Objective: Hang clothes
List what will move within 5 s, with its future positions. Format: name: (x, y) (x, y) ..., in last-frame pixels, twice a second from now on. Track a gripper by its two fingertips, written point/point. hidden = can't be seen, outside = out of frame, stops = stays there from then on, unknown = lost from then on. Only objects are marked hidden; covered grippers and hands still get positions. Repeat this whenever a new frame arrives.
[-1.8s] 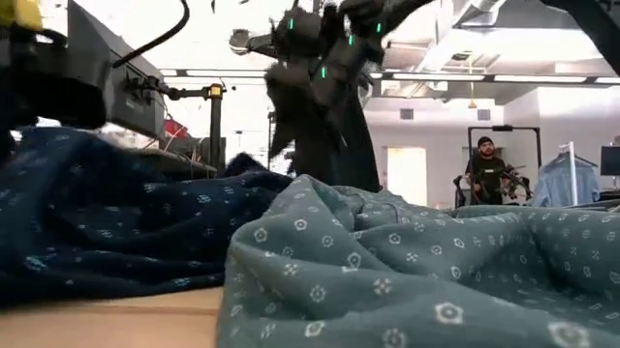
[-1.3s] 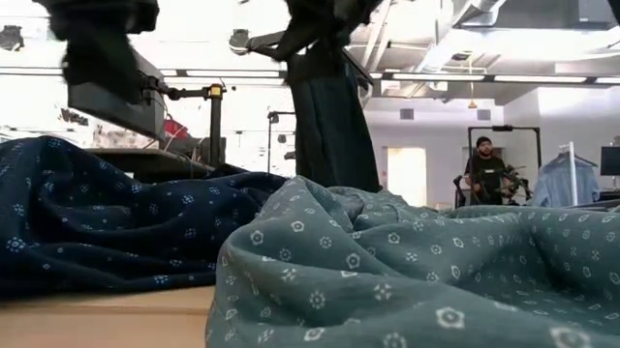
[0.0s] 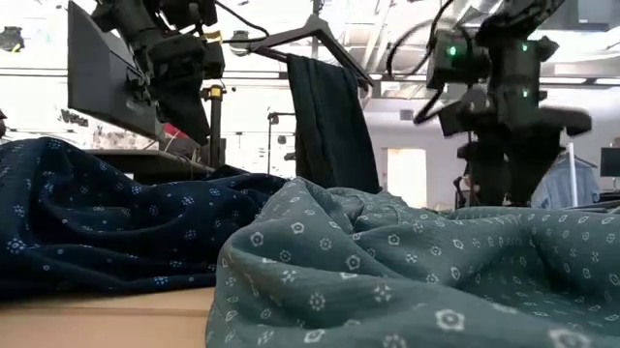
black clothes hanger: hidden (463, 164) (450, 100) (432, 36) (420, 17) (414, 13) (411, 12) (409, 13) (385, 16) (356, 19) (357, 13)
left gripper: (207, 144)/(202, 145) (208, 144)/(203, 145) (227, 104)/(221, 105) (260, 48)/(254, 50) (297, 36)/(285, 40) (317, 28)/(302, 39) (316, 20)/(305, 33) (311, 21)/(303, 30) (296, 18)/(289, 26) (278, 14)/(273, 23) (279, 8)/(274, 17)
right gripper: (492, 218)/(514, 218) (486, 191)/(498, 192) (458, 96)/(468, 98) outside outside outside outside outside outside outside outside

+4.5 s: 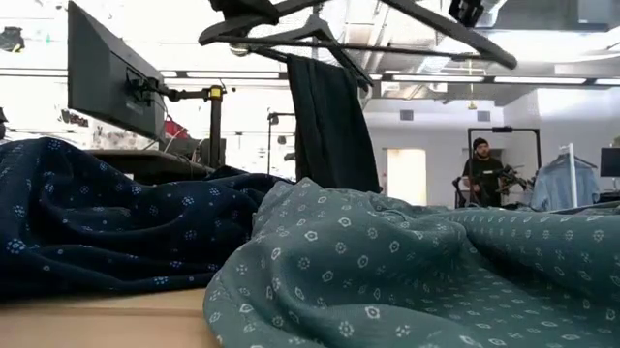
navy patterned shirt: (131, 220) (131, 220) (131, 220) (131, 220) (131, 220) (131, 220) (132, 219) (133, 219) (134, 213) (136, 206) (138, 197)
green patterned shirt: (415, 270) (415, 270) (415, 270) (415, 270) (415, 270) (415, 270) (415, 270) (415, 270) (413, 270) (410, 270) (400, 272)
black clothes hanger: (356, 19) (357, 13) (359, 7) (364, 12) (381, 36) (379, 40) (364, 61) (350, 83) (318, 111) (277, 131) (244, 140)
left gripper: (278, 14)/(273, 23) (279, 8)/(274, 17) (280, 3)/(275, 11) (262, 24)/(253, 32) (183, 134)/(176, 135) (174, 195)/(163, 196) (186, 177)/(178, 178) (199, 158)/(193, 161) (212, 128)/(206, 131) (228, 109)/(222, 113) (235, 103)/(229, 106)
right gripper: outside outside outside (428, 17)/(434, 5) (433, 32)/(437, 20) (432, 36)/(435, 24) (419, 52)/(423, 40) (406, 68)/(410, 57) (364, 101)/(364, 92) (303, 129)/(301, 122) (259, 140)/(257, 134)

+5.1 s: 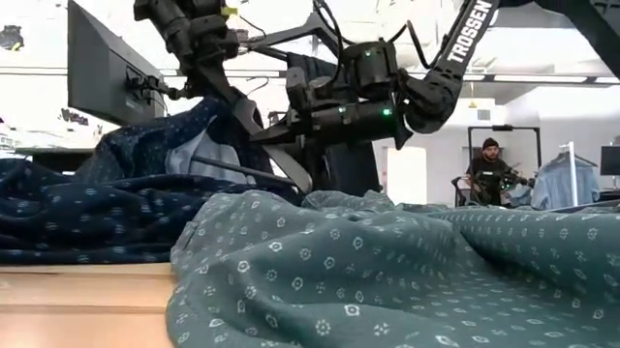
navy patterned shirt: (139, 195) (139, 189) (134, 188) (131, 188) (131, 186) (129, 180) (124, 170) (121, 163) (121, 160) (120, 156) (116, 151)
black clothes hanger: (237, 141) (219, 130) (210, 124) (205, 121) (204, 120) (195, 113) (181, 101) (177, 92) (177, 86) (175, 82) (161, 87)
left gripper: (235, 102)/(230, 105) (215, 79)/(209, 81) (203, 77)/(198, 79) (180, 81)/(175, 82) (158, 89)/(149, 89) (166, 84)/(157, 84) (174, 69)/(167, 70) (169, 58)/(162, 59) (165, 48)/(159, 49) (160, 41)/(153, 42) (155, 47)/(148, 48)
right gripper: (251, 141)/(250, 135) (251, 135)/(250, 130) (250, 132)/(249, 125) (249, 130)/(248, 123) (249, 129)/(248, 122) (245, 123)/(243, 116) (249, 118)/(246, 109) (274, 127)/(270, 116) (291, 165)/(286, 149) (270, 185)/(261, 170) (271, 195)/(266, 189)

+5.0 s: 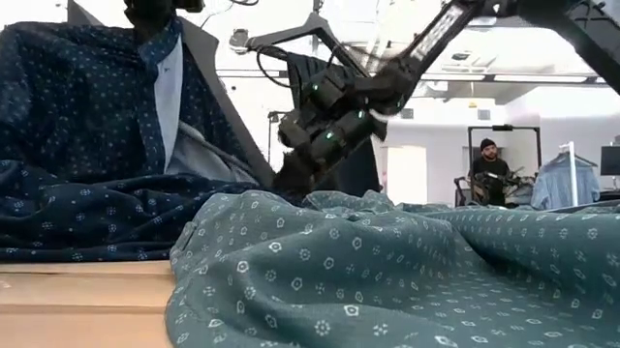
navy patterned shirt: (116, 151) (143, 143) (164, 133) (184, 124) (213, 112) (221, 112) (240, 116) (257, 118) (261, 117) (260, 112) (262, 108)
black clothes hanger: (161, 87) (151, 75) (183, 53) (215, 31) (232, 2) hidden (261, 5) (267, 10) (268, 12) (270, 5) (274, 1)
left gripper: (155, 47)/(148, 48) (159, 53)/(152, 54) outside outside outside outside outside (189, 16)/(183, 18) (180, 26)/(173, 26) outside outside
right gripper: (271, 195)/(266, 189) (313, 108)/(308, 102) (338, 61)/(331, 54) (362, 14)/(355, 6) outside outside outside outside outside outside outside

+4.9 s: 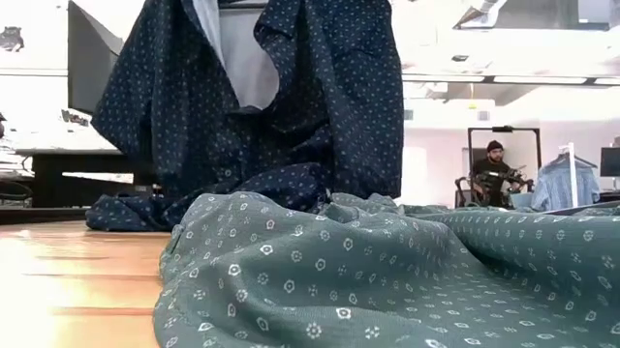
navy patterned shirt: (259, 108) (277, 108) (298, 114) (322, 110) (326, 116) (323, 122) (317, 123) (313, 122) stops
black clothes hanger: (271, 0) (285, 3) (303, 19) (320, 15) (322, 24) (318, 41) stops
left gripper: outside (186, 6)/(179, 7) outside outside outside outside (232, 14)/(225, 14) (253, 28)/(244, 28) (274, 43)/(262, 43) (277, 44)/(265, 45) (279, 45)/(268, 48)
right gripper: outside outside (362, 7)/(361, 0) (370, 8)/(368, 1) (371, 25)/(369, 19) (365, 51)/(364, 44) (376, 59)/(373, 50) (388, 57)/(380, 49) (399, 55)/(387, 48) (401, 57)/(388, 51) (402, 60)/(390, 53)

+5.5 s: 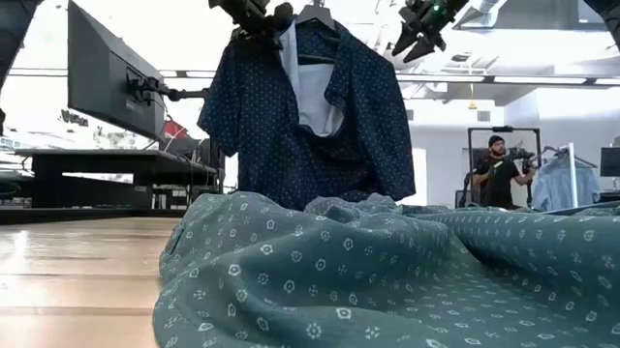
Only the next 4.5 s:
navy patterned shirt: (312, 122) (312, 119) (312, 116) (312, 117) (311, 118) (312, 119) (313, 121) (325, 123) (311, 118) (307, 118)
left gripper: (282, 46)/(271, 50) (282, 73)/(273, 78) (278, 91)/(271, 95) (257, 71)/(251, 75) (237, 51)/(231, 54) (221, 42)/(215, 44) (213, 48)/(207, 50) (212, 50)/(206, 52) (213, 59)/(207, 62) (219, 61)/(213, 64)
right gripper: (404, 62)/(392, 55) (406, 61)/(395, 55) (403, 64)/(392, 56) (377, 81)/(366, 68) (352, 97)/(340, 80) (341, 114)/(331, 96) (352, 131)/(347, 120) (368, 136)/(365, 128) (364, 137)/(365, 126) (333, 154)/(329, 127)

